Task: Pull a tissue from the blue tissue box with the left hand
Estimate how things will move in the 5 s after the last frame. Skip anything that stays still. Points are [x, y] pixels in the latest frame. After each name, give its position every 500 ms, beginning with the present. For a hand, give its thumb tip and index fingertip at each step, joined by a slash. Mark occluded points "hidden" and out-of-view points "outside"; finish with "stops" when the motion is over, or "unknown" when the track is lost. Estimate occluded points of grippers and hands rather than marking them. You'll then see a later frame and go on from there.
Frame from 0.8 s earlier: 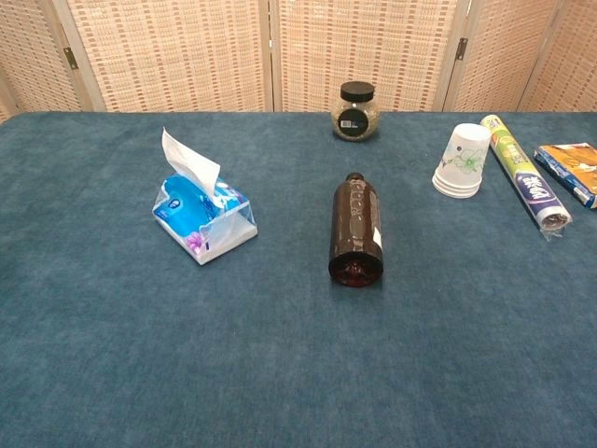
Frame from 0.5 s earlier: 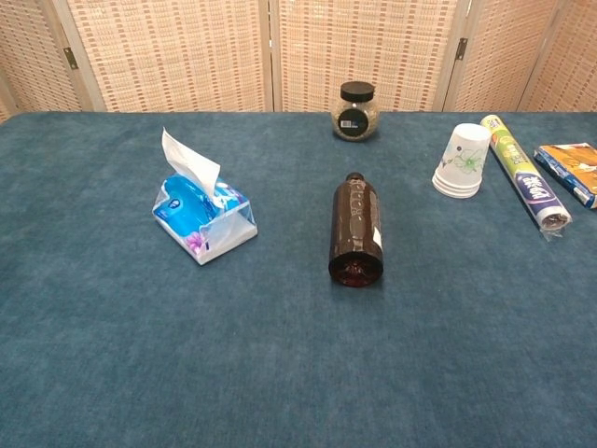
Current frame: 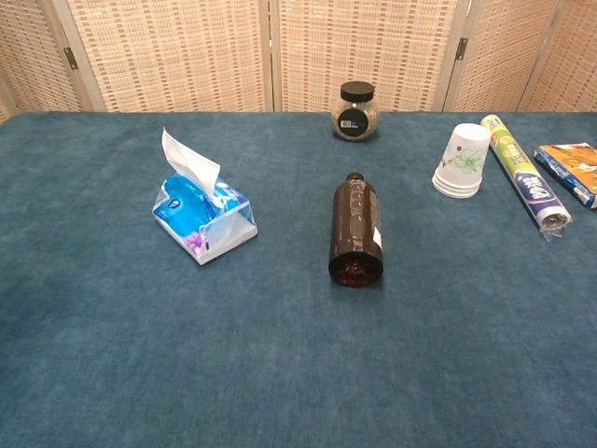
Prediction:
blue tissue pack: [204, 216] [204, 216] [204, 216] [204, 216] [204, 216] [200, 220] [182, 219] [159, 187] [144, 184] [142, 229] [142, 259]
white tissue: [192, 166] [192, 166] [192, 166] [192, 166] [191, 181] [186, 176] [177, 134] [157, 93] [140, 90] [135, 120] [129, 99]
left robot hand: outside outside [151, 182]/[209, 113] [165, 191]/[216, 137] [177, 180]/[188, 176] [173, 165]/[184, 161] [160, 91]/[173, 82] [141, 44]/[157, 33] [126, 43]/[140, 30] [115, 58]/[128, 43] [90, 7]/[104, 1]

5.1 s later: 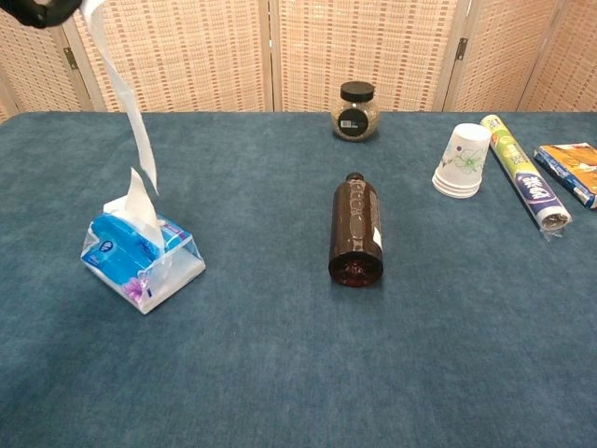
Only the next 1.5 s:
white tissue: [122, 91] [58, 127] [28, 242] [27, 290]

